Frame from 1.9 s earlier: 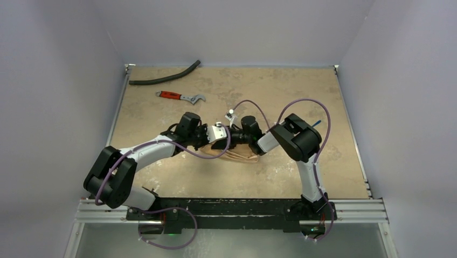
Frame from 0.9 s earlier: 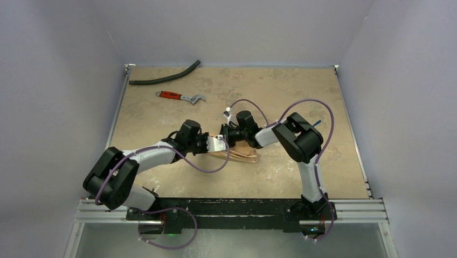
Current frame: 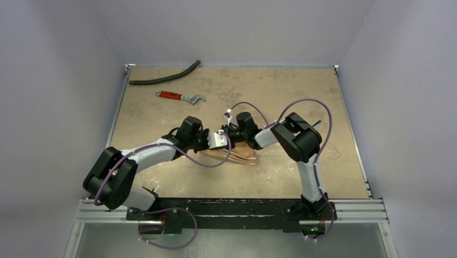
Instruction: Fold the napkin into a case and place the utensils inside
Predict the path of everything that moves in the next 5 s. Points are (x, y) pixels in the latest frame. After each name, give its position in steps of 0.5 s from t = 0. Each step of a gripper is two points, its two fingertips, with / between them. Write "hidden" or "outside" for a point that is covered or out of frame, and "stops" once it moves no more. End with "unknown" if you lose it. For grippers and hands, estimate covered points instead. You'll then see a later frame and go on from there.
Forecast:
orange cloth napkin: (230, 150) (230, 150) (229, 149) (229, 145) (229, 144) (229, 144) (229, 144) (227, 140) (226, 139) stops
left gripper: (224, 140)/(224, 146) (223, 144)/(222, 150) (221, 145)/(221, 150) (220, 143)/(219, 148) (219, 145)/(219, 150) (220, 145)/(219, 150) (220, 143)/(220, 149) (220, 140)/(220, 146) (217, 135)/(218, 140) stops

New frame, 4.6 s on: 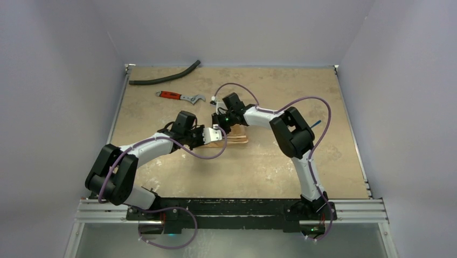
right gripper: (214, 133)/(216, 135) (214, 134)/(217, 137) (215, 136)/(218, 139) (219, 135)/(225, 139) (231, 128)/(242, 136) (236, 139)/(243, 149) (238, 153)/(240, 165) (232, 151)/(234, 166) (225, 153)/(232, 163) (218, 156)/(233, 159) (231, 148)/(242, 156)

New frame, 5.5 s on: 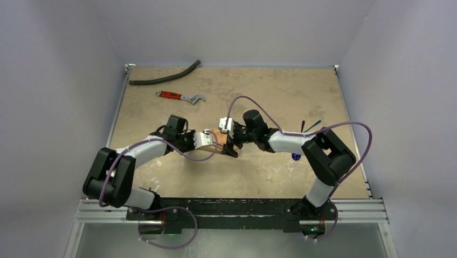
orange cloth napkin: (217, 141) (215, 143) (215, 143) (214, 143) (212, 145) (210, 148) stops
left gripper: (209, 138)/(210, 143) (209, 138)/(210, 143) (209, 138)/(210, 144) (208, 139)/(209, 145) (209, 136)/(210, 141) (209, 132)/(210, 138) (212, 131)/(213, 137) (211, 135)/(211, 141) (211, 139)/(211, 144) (214, 142)/(214, 148) (216, 144)/(215, 150)
right gripper: (223, 151)/(236, 157) (218, 156)/(232, 161) (218, 152)/(231, 156) (218, 148)/(227, 150) (218, 151)/(224, 153) (219, 153)/(223, 155) (220, 155)/(222, 156) (218, 155)/(221, 157) (217, 155)/(220, 157) (217, 149)/(220, 151) (220, 147)/(223, 148)

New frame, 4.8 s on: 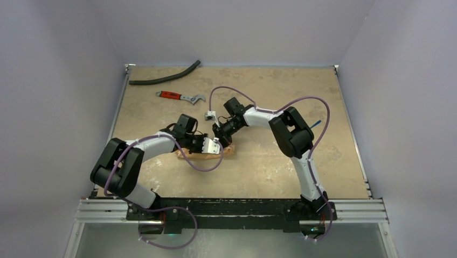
left gripper: (216, 145)/(214, 150) (217, 144)/(216, 150) (214, 130)/(214, 136) (211, 157)/(209, 162) (219, 149)/(217, 155) (221, 145)/(220, 150) stops
right gripper: (219, 145)/(222, 147) (222, 150)/(225, 151) (219, 151)/(221, 153) (219, 151)/(221, 153) (221, 149)/(224, 150) (222, 148)/(225, 150) (223, 146)/(229, 147) (224, 142)/(236, 141) (228, 140)/(243, 141) (234, 140)/(242, 142) (236, 142)/(238, 144)

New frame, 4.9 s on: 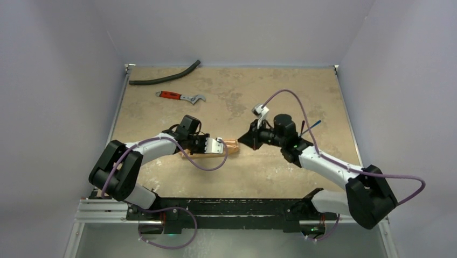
left gripper: (218, 144)/(218, 150) (218, 144)/(218, 150) (218, 144)/(218, 150) (218, 144)/(217, 150) (218, 143)/(218, 149) (220, 142)/(220, 148) (215, 143)/(217, 147) (210, 141)/(214, 144) (206, 141)/(210, 144) stops
right gripper: (238, 140)/(240, 142) (226, 156)/(229, 158) (226, 152)/(230, 154) (224, 147)/(228, 149) (224, 142)/(227, 144) (224, 141)/(228, 143) (223, 142)/(226, 144) (221, 144)/(224, 145) (228, 137)/(230, 139) (232, 131)/(234, 133) (226, 136)/(228, 138)

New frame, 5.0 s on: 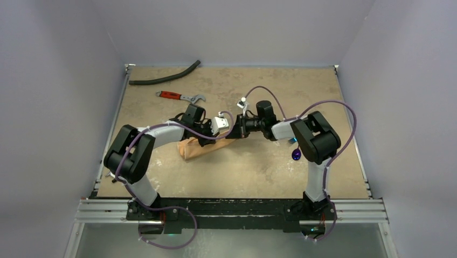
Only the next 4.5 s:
right gripper: (226, 137)/(228, 138) (227, 136)/(229, 138) (227, 135)/(229, 137) (226, 134)/(229, 136) (219, 140)/(221, 142) (212, 142)/(214, 144) (203, 147)/(205, 149) (221, 135)/(223, 137) (226, 133)/(227, 135) (226, 137)/(228, 139)

